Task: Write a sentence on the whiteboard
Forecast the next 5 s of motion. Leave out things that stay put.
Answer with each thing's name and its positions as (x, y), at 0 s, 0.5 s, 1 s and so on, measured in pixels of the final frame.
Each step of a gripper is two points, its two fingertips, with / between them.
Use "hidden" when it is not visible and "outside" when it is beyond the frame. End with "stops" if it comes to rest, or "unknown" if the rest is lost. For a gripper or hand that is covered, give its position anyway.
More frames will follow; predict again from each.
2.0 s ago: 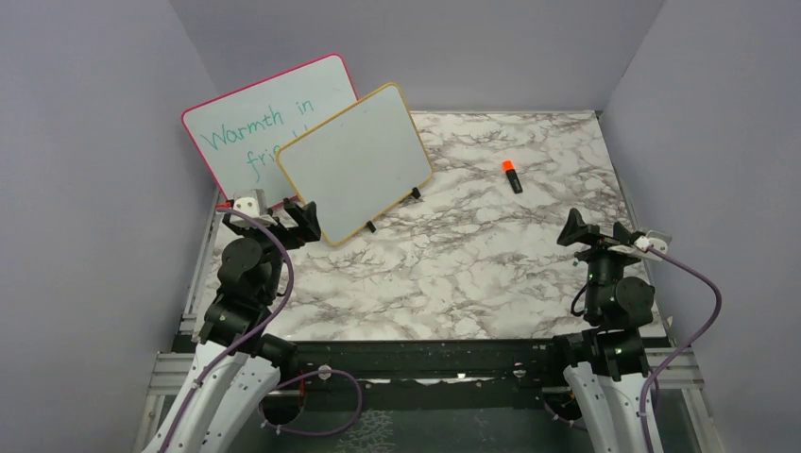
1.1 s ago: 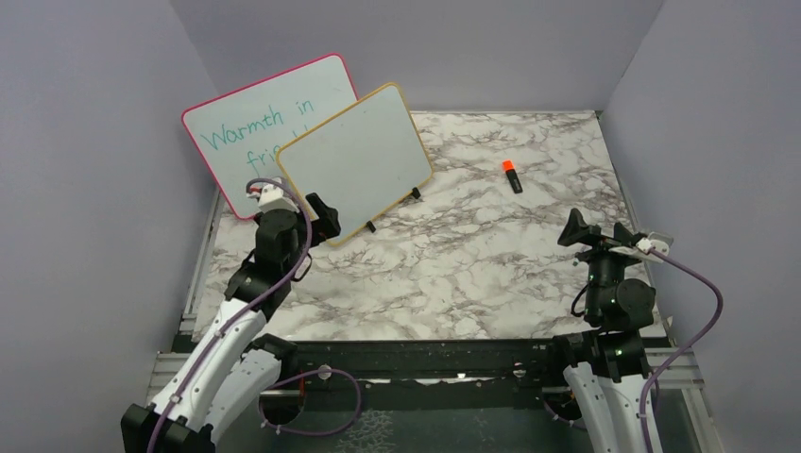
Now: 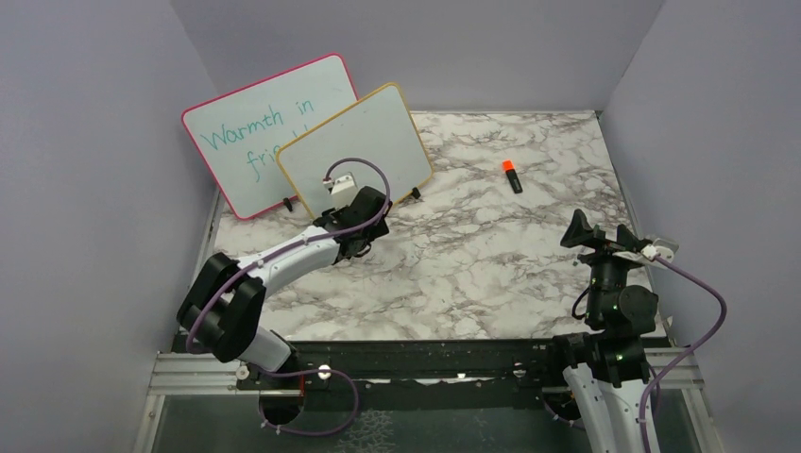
yellow-framed whiteboard: (357, 163) (357, 163) (357, 163) (368, 170) (395, 187) (420, 202) (430, 207) stops
robot's left gripper: (351, 234)/(377, 224) (364, 229)/(378, 222) (368, 228)/(373, 226) (372, 232)/(375, 231) (397, 255)/(400, 255) (415, 275)/(418, 274) (419, 275)/(423, 274) (416, 269)/(442, 266) (390, 240)/(429, 243) (315, 181)/(358, 183) (279, 191)/(323, 190)
robot's right gripper: (580, 209)/(620, 222) (578, 210)/(619, 223) (578, 210)/(618, 224) (578, 211)/(618, 224) (579, 211)/(619, 224) (580, 211)/(620, 224) (580, 211)/(620, 224) (578, 211)/(618, 223) (576, 205)/(617, 218) (553, 205)/(592, 217) (548, 223)/(584, 236)

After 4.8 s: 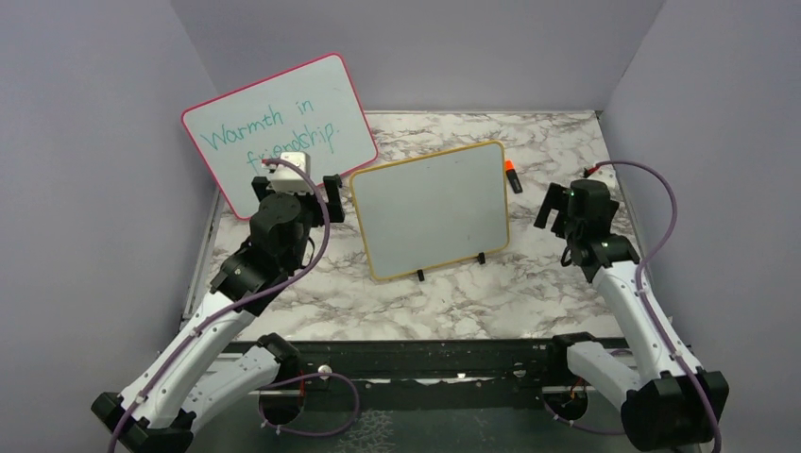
white marker pen: (586, 247) (586, 247) (586, 247) (583, 244) (575, 232) (552, 211) (509, 201) (449, 227) (413, 240) (402, 241) (398, 238)
green marker cap: hidden hidden hidden hidden hidden (557, 187) (502, 173) (433, 204) (394, 221) (382, 223) (375, 223)
robot's left gripper: (291, 186)/(335, 186) (276, 191)/(321, 189) (275, 191)/(320, 189) (279, 190)/(324, 189) (296, 188)/(340, 193) (316, 187)/(357, 201) (345, 191)/(381, 202) (366, 207)/(396, 203) (377, 217)/(393, 210) (381, 217)/(383, 216) (372, 222)/(372, 221)
robot's right gripper: (546, 213)/(584, 225) (573, 231)/(604, 250) (577, 247)/(590, 255) (581, 247)/(583, 248) (575, 239)/(575, 239) (550, 213)/(550, 213) (511, 203)/(512, 203) (453, 230)/(453, 230) (413, 244)/(413, 244) (401, 243)/(402, 242) (395, 249)/(404, 238)

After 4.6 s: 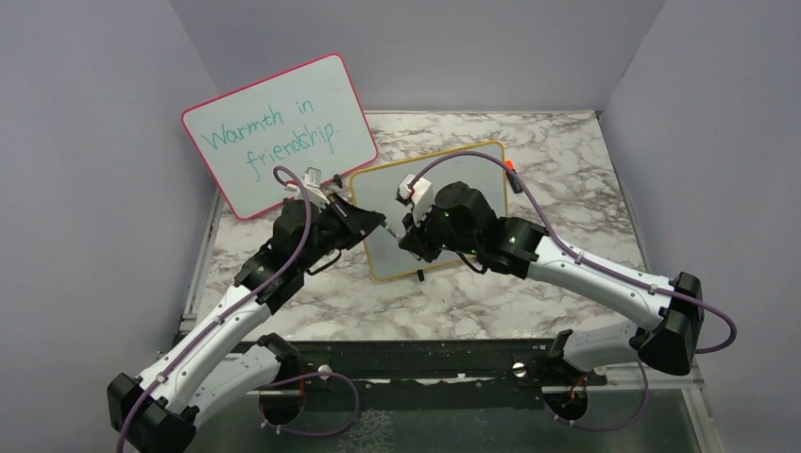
white marker pen: (400, 241) (397, 238) (394, 234) (394, 231) (394, 230) (394, 231) (394, 231) (394, 231) (401, 241) (424, 244) (452, 233)
green marker cap: (380, 223) (374, 223) (367, 223) (366, 222) (367, 222) (366, 222) (366, 222) (365, 222) (355, 217) (338, 221) hidden
robot's left gripper: (381, 216)/(383, 215) (369, 222)/(370, 221) (365, 219)/(365, 217) (366, 216)/(366, 214) (367, 216)/(367, 215) (367, 216)/(367, 214) (367, 216)/(367, 214) (365, 215)/(365, 214) (356, 213)/(356, 211) (337, 217)/(338, 216) (333, 234)/(335, 233)
robot's right gripper: (400, 243)/(401, 242) (394, 248)/(406, 235) (397, 239)/(413, 226) (390, 239)/(401, 231) (391, 235)/(397, 229) (391, 235)/(395, 231) (390, 234)/(393, 232) (391, 234)/(393, 233) (406, 244)/(407, 242) (428, 247)/(431, 245) (456, 235)/(459, 233)

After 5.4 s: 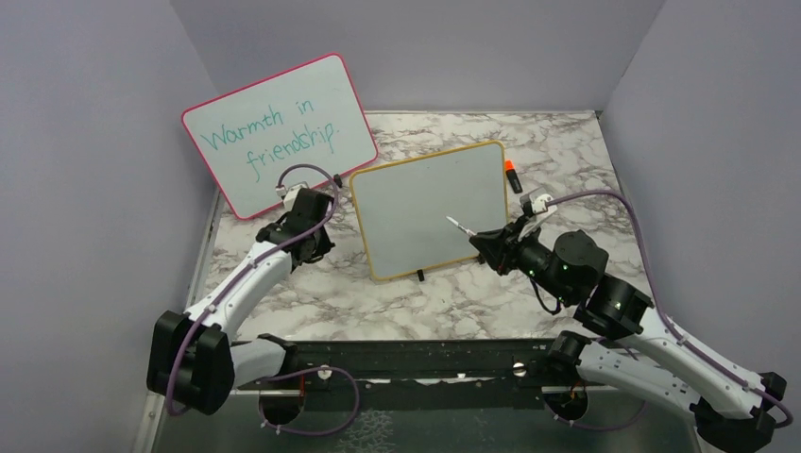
white marker pen: (469, 233) (474, 233) (471, 231) (467, 227) (468, 228) (471, 223) (464, 221) (452, 222) (438, 223) (418, 231) (398, 238)
robot's left gripper: (320, 246)/(322, 245) (317, 251)/(319, 251) (310, 252)/(324, 249) (295, 232)/(330, 226) (312, 193)/(346, 194) (342, 163)/(368, 172) (361, 171)/(370, 177) (370, 178)/(370, 178) (366, 191)/(367, 191) stops
robot's right gripper: (473, 236)/(476, 234) (477, 237)/(480, 235) (474, 232)/(478, 230) (469, 228)/(472, 226) (467, 230)/(471, 228) (474, 224)/(478, 221) (465, 222)/(469, 219) (451, 223)/(455, 220) (434, 226)/(437, 223) (416, 233)/(419, 230) (397, 238)/(400, 235)

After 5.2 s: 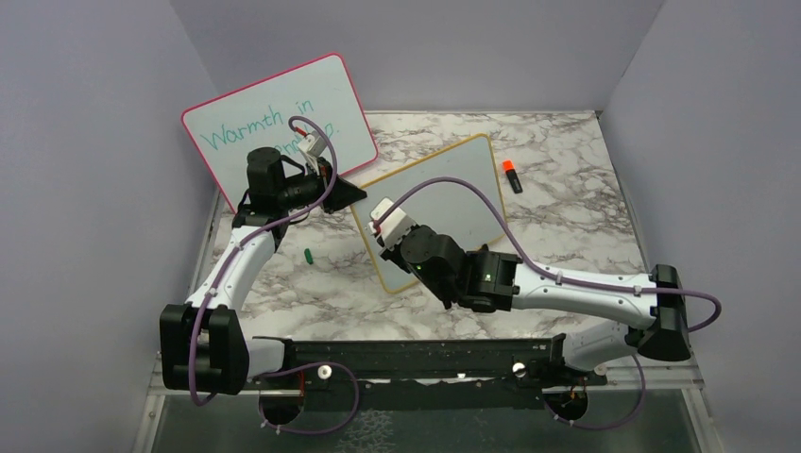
white marker pen: (390, 241) (383, 235) stops

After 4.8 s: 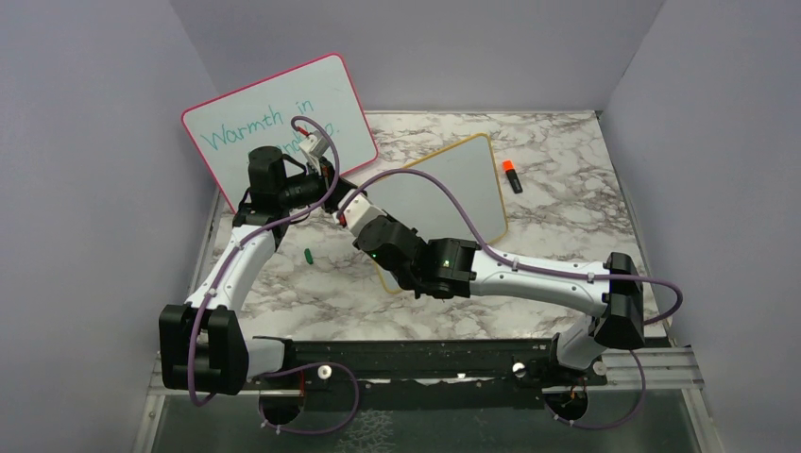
white marker pen: (378, 231) (383, 233) (385, 235) (386, 235) (385, 234) (384, 229) (391, 224) (401, 221) (401, 225) stops
robot's right gripper: (380, 223)/(383, 220) (387, 230)/(390, 226) (394, 235)/(397, 231) (393, 234)/(396, 230) (393, 229)/(396, 225) (390, 221)/(393, 217) (389, 217)/(392, 214) (399, 217)/(402, 214) (400, 227)/(403, 224) stops

